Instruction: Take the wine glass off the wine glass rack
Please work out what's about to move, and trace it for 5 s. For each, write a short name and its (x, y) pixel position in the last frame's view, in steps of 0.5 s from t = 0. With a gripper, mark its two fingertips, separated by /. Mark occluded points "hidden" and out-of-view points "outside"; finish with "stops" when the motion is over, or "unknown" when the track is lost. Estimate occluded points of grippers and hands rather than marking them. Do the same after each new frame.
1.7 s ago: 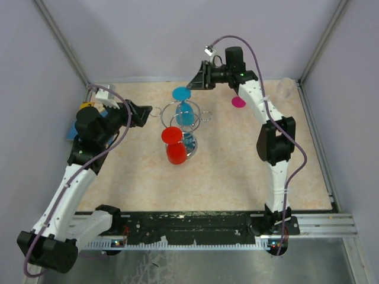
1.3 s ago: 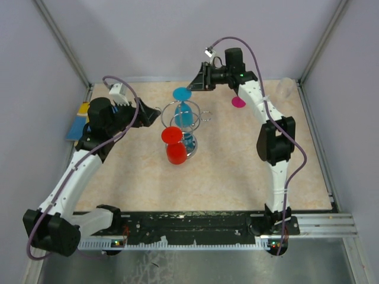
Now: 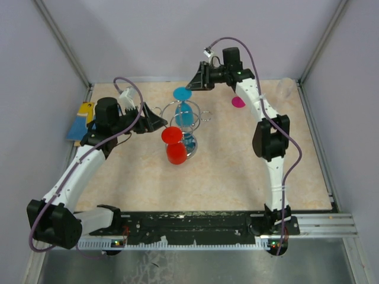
red wine glass: (175, 148) (175, 148) (175, 148) (175, 148) (175, 148) (176, 148) (182, 150) (182, 146) (181, 146) (178, 149) (176, 153)
blue wine glass: (184, 108) (184, 108) (184, 104) (186, 99) (191, 95) (193, 94) (194, 94) (196, 92) (200, 91) (213, 87) (225, 83)
robot's left gripper: (156, 123)/(167, 122) (157, 123)/(167, 122) (159, 124)/(169, 123) (162, 126)/(168, 125) (165, 131)/(167, 130) (166, 132)/(168, 131) (170, 135)/(173, 134) (176, 136)/(176, 136) (176, 136)/(176, 136) (174, 139)/(174, 139) (167, 147)/(167, 147)
robot's right gripper: (185, 89)/(189, 90) (182, 91)/(184, 92) (182, 92)/(182, 92) (189, 86)/(189, 86) (194, 82)/(194, 82) (196, 82)/(196, 82) (197, 82)/(197, 82) (199, 81)/(199, 81) (204, 78)/(204, 78) (216, 73)/(216, 73) (228, 72)/(228, 72)

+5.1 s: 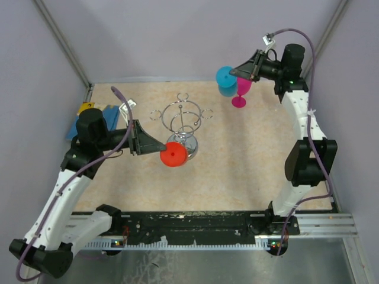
red wine glass: (175, 154) (143, 146) (105, 144) (77, 149) (74, 149) (76, 149) (78, 148) (79, 148) (80, 149) (82, 149) (86, 148)
blue wine glass: (227, 82) (264, 93) (294, 132) (308, 144) (307, 153) (304, 151) (290, 142) (284, 141) (277, 145) stops
robot's left gripper: (166, 147)/(166, 147) (145, 144)/(145, 144) (124, 137)/(124, 137) (108, 142)/(108, 142) (105, 142)/(105, 142) (107, 143)/(107, 143) (110, 142)/(110, 142) (111, 141)/(111, 141) (111, 142)/(111, 142) (113, 145)/(113, 145) (112, 147)/(112, 147)
robot's right gripper: (230, 72)/(230, 72) (253, 82)/(254, 82) (270, 123)/(271, 123) (282, 137)/(283, 137) (281, 151)/(282, 151) (281, 155)/(281, 155) (273, 151)/(273, 150) (267, 154)/(271, 151) (254, 152)/(262, 146) (245, 149)/(245, 149) (240, 148)/(240, 148)

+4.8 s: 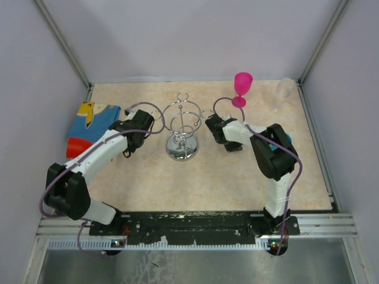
red wine glass: (84, 149) (89, 145) (94, 141) (107, 135) (117, 132) (126, 133) (129, 138) (131, 144) (131, 151) (138, 153) (145, 156)
robot's left gripper: (113, 147)/(113, 147) (112, 149)/(112, 149) (120, 149)/(120, 149) (133, 149)/(133, 149) (141, 149)/(141, 149) (144, 152)/(144, 152) (152, 155)/(152, 155) (152, 161)/(152, 161) (153, 165)/(153, 165) (160, 168)/(160, 168) (162, 170)/(162, 170)

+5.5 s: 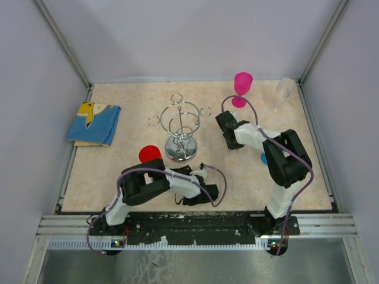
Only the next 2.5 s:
robot's left gripper: (166, 170)/(169, 174) (176, 173)/(179, 180) (192, 188)/(196, 196) (210, 173)/(217, 182) (151, 91)/(166, 94) (109, 91)/(132, 88)
robot's right gripper: (238, 147)/(239, 147) (238, 147)/(241, 147) (240, 149)/(242, 149) (240, 139)/(245, 138) (240, 102)/(263, 105) (238, 89)/(260, 93)

